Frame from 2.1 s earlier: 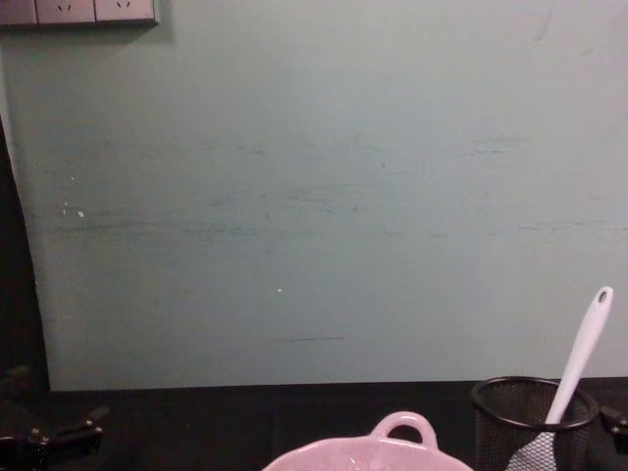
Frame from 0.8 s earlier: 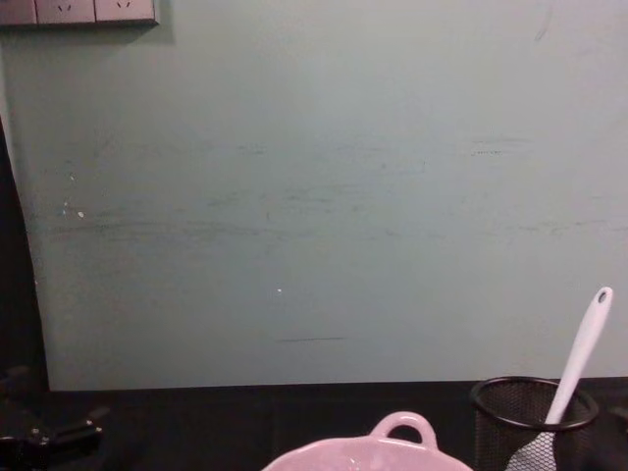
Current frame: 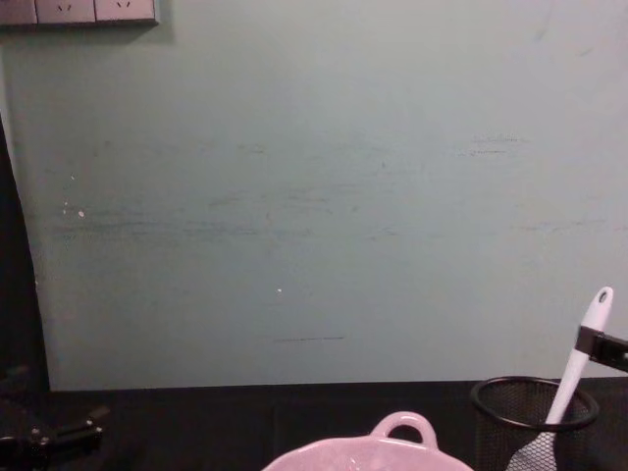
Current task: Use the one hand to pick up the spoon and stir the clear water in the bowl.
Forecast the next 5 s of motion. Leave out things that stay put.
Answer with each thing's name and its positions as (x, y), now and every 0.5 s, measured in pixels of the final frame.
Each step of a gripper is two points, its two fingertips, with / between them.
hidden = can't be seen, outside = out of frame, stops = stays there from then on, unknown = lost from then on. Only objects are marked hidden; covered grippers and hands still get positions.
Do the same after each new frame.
white silicone spatula: (558, 406) (558, 406) (558, 405) (556, 393) (553, 331) (552, 257) (551, 250) (509, 267) (405, 310) (340, 392) (336, 399)
robot's right gripper: (585, 338)/outside (560, 301)/(613, 326) (573, 300)/(598, 316) (582, 303)/(589, 308) (569, 222)/(577, 225) (548, 142)/(557, 142) (547, 141)/(555, 141) (540, 138)/(549, 138) (395, 189)/(404, 188) (321, 298)/(330, 295) (317, 297)/(326, 295)

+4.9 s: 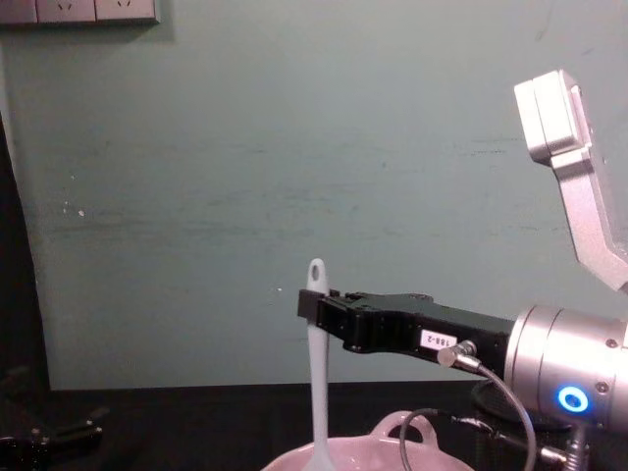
white silicone spatula: (320, 404) (390, 387) (398, 399) (327, 407) (334, 390) (383, 391) (342, 411) (294, 413) (342, 393) (381, 393) (326, 417)
robot's right gripper: (306, 301)/(315, 299) (390, 282)/(398, 281) (395, 291)/(404, 289) (306, 298)/(315, 296) (326, 284)/(335, 283) (396, 278)/(405, 277) (334, 306)/(343, 303) (262, 299)/(272, 297) (333, 290)/(341, 288) (373, 287)/(382, 285) (293, 309)/(303, 306)

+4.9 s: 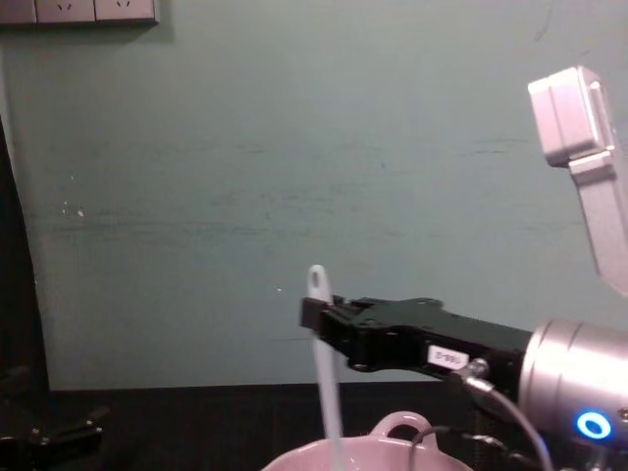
white silicone spatula: (332, 421) (302, 402) (372, 380) (390, 391) (354, 393) (310, 391) (392, 377) (369, 383) (321, 394) (340, 389) (392, 380)
robot's right gripper: (311, 309)/(321, 306) (270, 297)/(280, 294) (363, 277)/(372, 275) (387, 281)/(396, 279) (291, 292)/(301, 290) (299, 285)/(308, 283) (388, 275)/(397, 274) (379, 289)/(388, 287) (286, 295)/(296, 292) (317, 285)/(327, 284) (393, 271)/(402, 270)

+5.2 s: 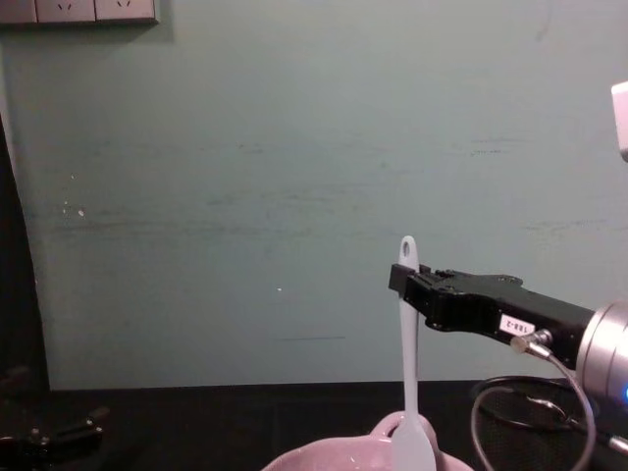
white silicone spatula: (410, 378) (335, 408) (310, 402) (322, 398) (328, 407) (345, 375) (377, 283) (418, 210) (494, 216) (529, 293) (538, 348)
robot's right gripper: (398, 274)/(407, 273) (313, 302)/(323, 299) (274, 293)/(284, 291) (369, 284)/(378, 282) (379, 285)/(389, 283) (289, 292)/(300, 290) (311, 194)/(322, 193) (413, 85)/(423, 83) (480, 109)/(490, 107) (528, 184)/(538, 183) (539, 253)/(548, 254)

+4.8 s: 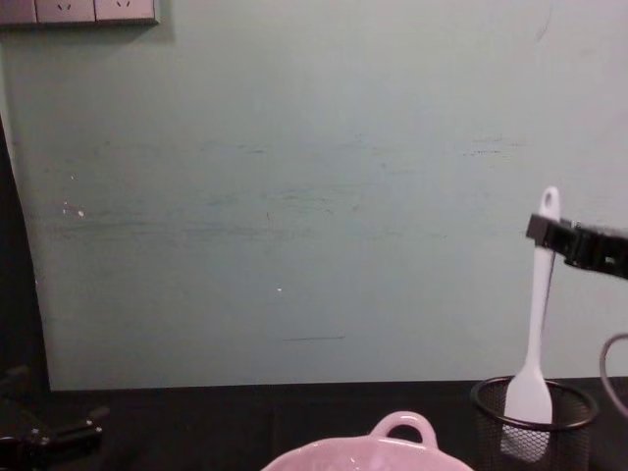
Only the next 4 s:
white silicone spatula: (536, 332) (541, 372) (542, 384) (551, 397) (554, 402) stops
robot's right gripper: (536, 225)/(545, 226) (549, 269)/(558, 272) (555, 281)/(563, 284) (558, 293)/(585, 306) (575, 295)/outside (609, 326)/outside outside (626, 391)/outside (626, 391)/outside

